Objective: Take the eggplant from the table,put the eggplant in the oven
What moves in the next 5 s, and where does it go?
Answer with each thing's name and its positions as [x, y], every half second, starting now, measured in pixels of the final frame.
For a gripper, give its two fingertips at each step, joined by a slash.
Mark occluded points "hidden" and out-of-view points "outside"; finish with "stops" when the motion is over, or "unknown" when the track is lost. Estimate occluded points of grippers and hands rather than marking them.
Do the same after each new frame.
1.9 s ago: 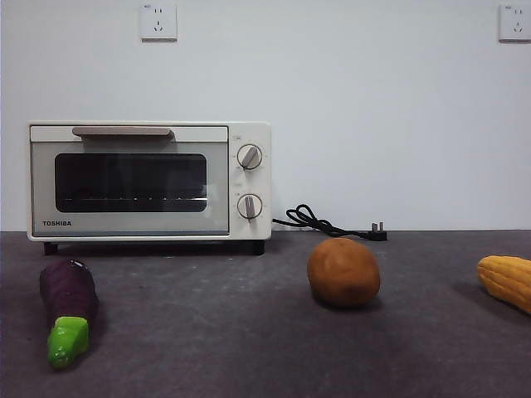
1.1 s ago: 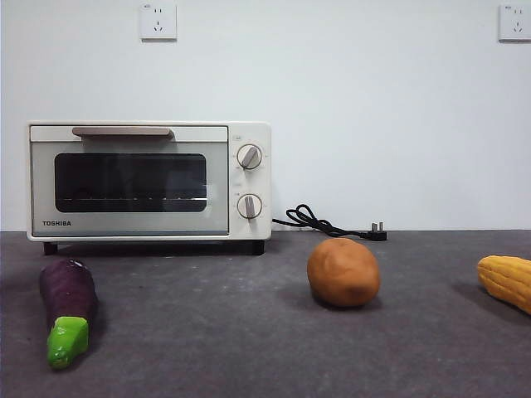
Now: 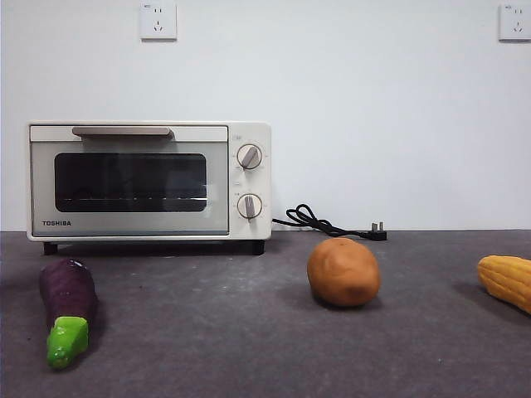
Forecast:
oven door with glass window: [129, 180] [129, 180] [129, 180] [129, 180] [129, 180] [129, 180] [129, 180] [129, 180] [125, 181] [118, 186] [108, 214]
left gripper: outside outside outside [77, 34]/[80, 30] [82, 94]/[85, 89] [89, 113]/[92, 109] [95, 126]/[98, 123] [101, 127]/[104, 124] [128, 132]/[131, 128] [152, 152]/[156, 148] [166, 164]/[171, 160]

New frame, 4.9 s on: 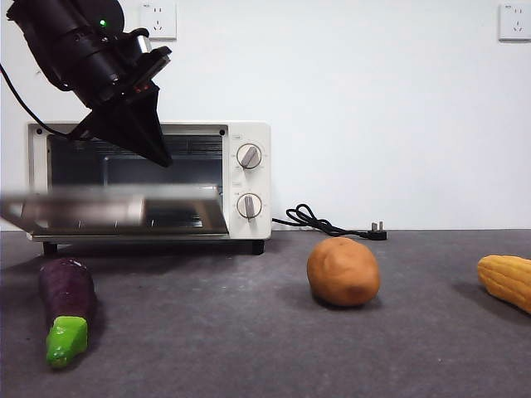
purple eggplant: [68, 309] [68, 309] [68, 309] [68, 309] [68, 309] [68, 309] [68, 309] [68, 309] [62, 307] [36, 245] [68, 127]
oven door with glass window: [109, 211] [104, 241] stops
left gripper: [167, 167]/[172, 163] [164, 148]/[169, 143] outside outside outside outside outside outside outside outside outside
right gripper: outside outside outside outside outside [40, 163]/[163, 213] [15, 234]/[141, 267] [0, 304]/[121, 314] [23, 348]/[104, 340] [32, 278]/[67, 279] [58, 143]/[85, 160]

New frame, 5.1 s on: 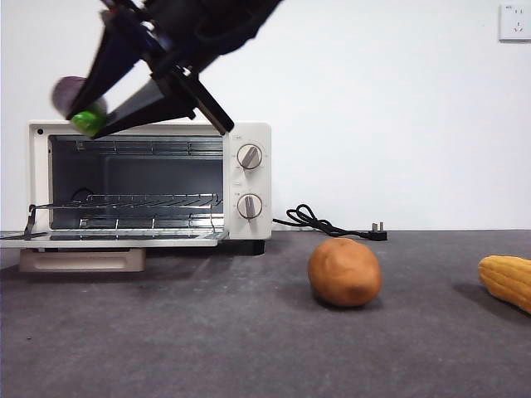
purple eggplant: [79, 104] [139, 157] [136, 160] [175, 173] [182, 179] [175, 187] stops
right gripper: [68, 119]/[93, 138] [118, 161]/[133, 180] [115, 159]/[124, 179] [153, 173]/[165, 190] [160, 166]/[177, 184] [161, 143]/[182, 160] [196, 62]/[220, 80] [256, 16]/[281, 35] outside outside outside

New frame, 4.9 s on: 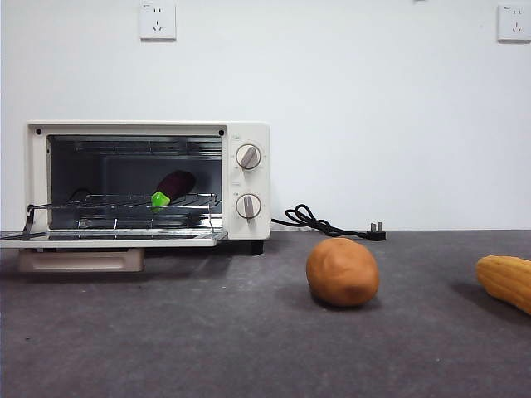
purple eggplant: [175, 187] [175, 187] [175, 187] [176, 184] [182, 177] [187, 181] stops
oven door with glass window: [104, 241] [104, 241] [104, 241] [106, 228] [114, 190] [129, 180] stops
left gripper: outside outside outside outside [7, 191]/[10, 186] [40, 138]/[42, 133] [45, 116]/[48, 111] [21, 57]/[23, 52] outside outside outside

